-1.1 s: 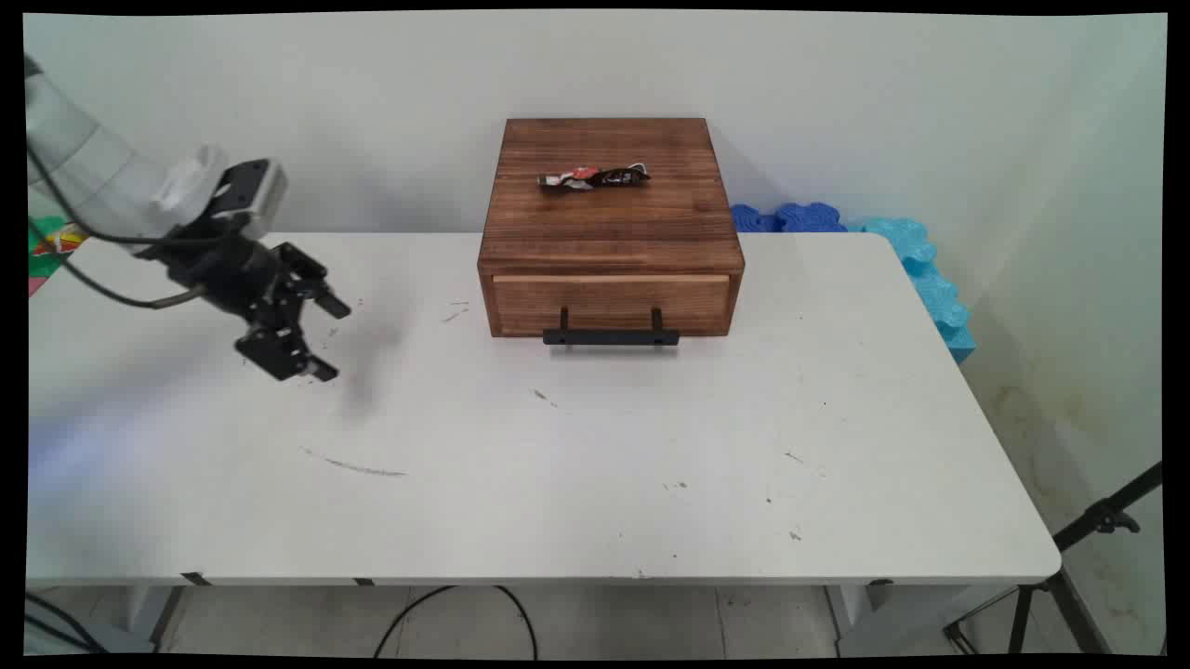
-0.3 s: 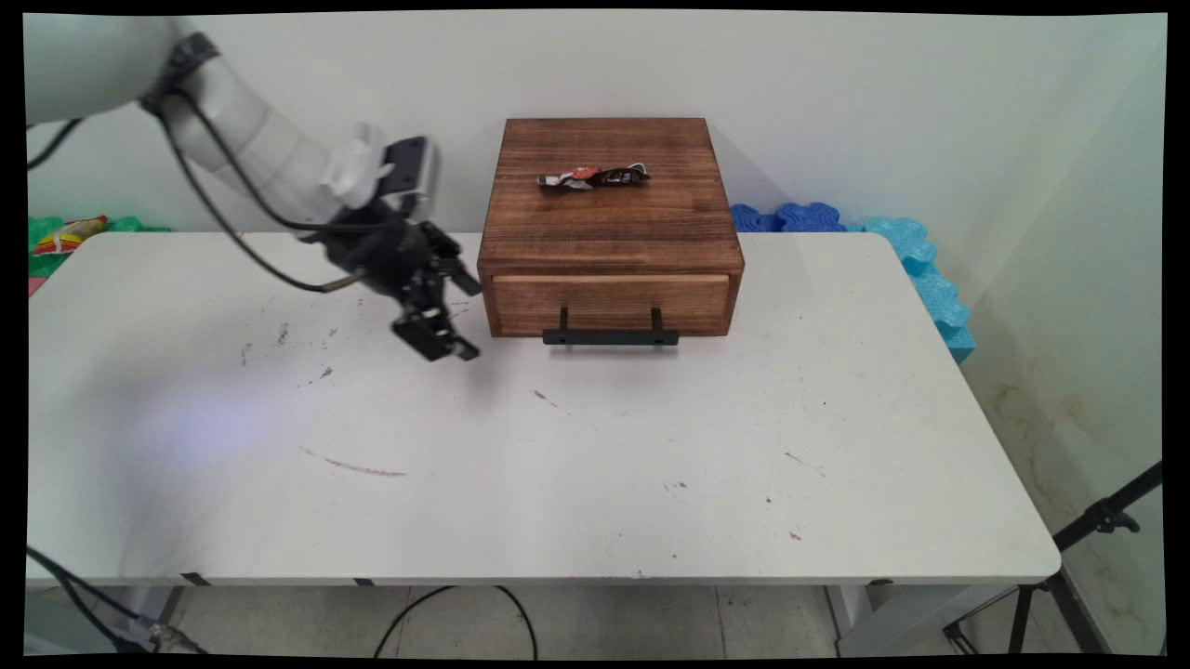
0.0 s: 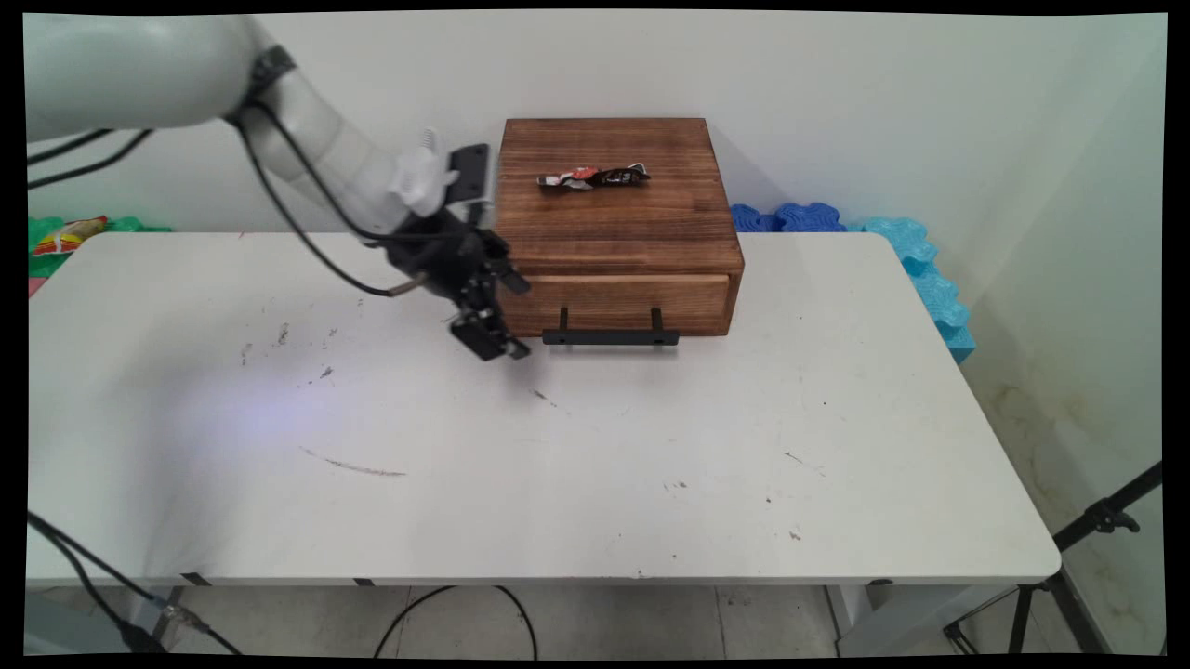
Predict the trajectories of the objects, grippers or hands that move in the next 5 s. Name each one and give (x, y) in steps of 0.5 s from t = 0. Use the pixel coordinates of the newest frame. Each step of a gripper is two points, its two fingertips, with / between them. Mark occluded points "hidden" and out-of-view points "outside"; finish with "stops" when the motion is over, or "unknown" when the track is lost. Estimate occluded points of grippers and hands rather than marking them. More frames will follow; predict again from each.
wooden drawer with black handle: (610, 258) (610, 258) (610, 258) (610, 258) (610, 262) (610, 276) (612, 295) (612, 319) (614, 341) (615, 362) (615, 380)
blue snack packet: hidden hidden hidden hidden hidden hidden hidden (612, 285) (614, 306) (614, 327) (615, 345)
black robot gripper: (524, 288)/(524, 351) (578, 298)/(582, 362) (602, 316)/(606, 379) (613, 328)/(617, 391) (621, 340)/(627, 405) (627, 359)/(632, 428) (627, 385)/(632, 457) (623, 418)/(628, 497) (623, 452)/(628, 536) (621, 485)/(626, 573) (615, 515)/(620, 606)

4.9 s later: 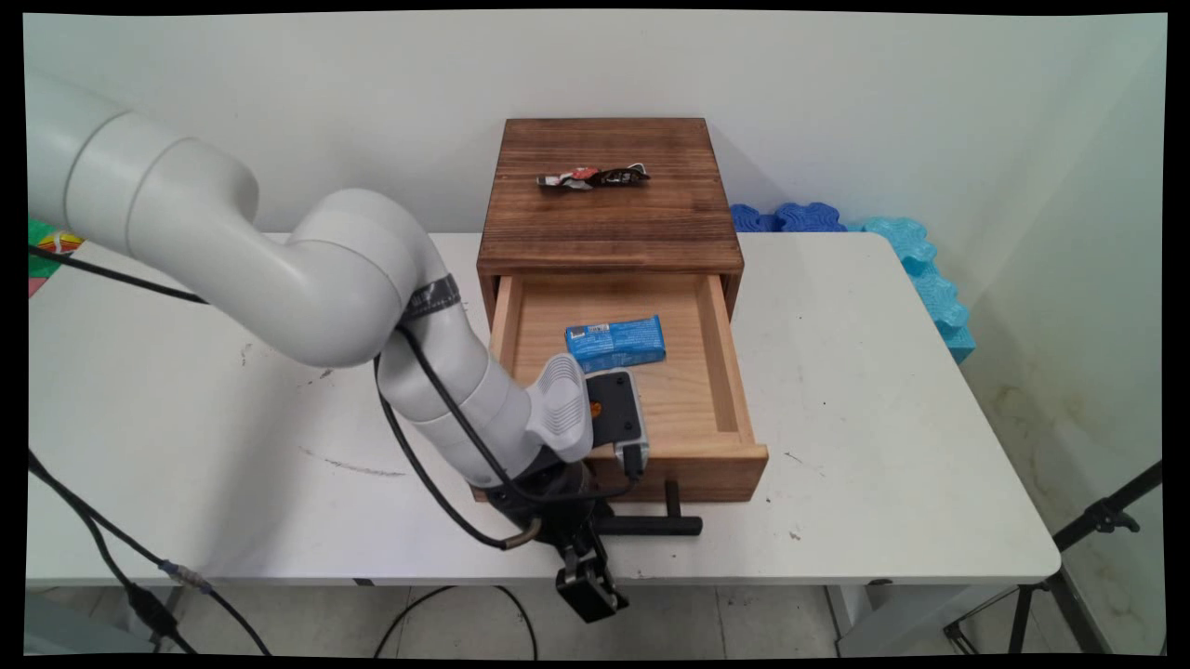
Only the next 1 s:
black robot gripper: (615, 513)/(621, 604) (611, 528)/(615, 621) (604, 531)/(608, 626)

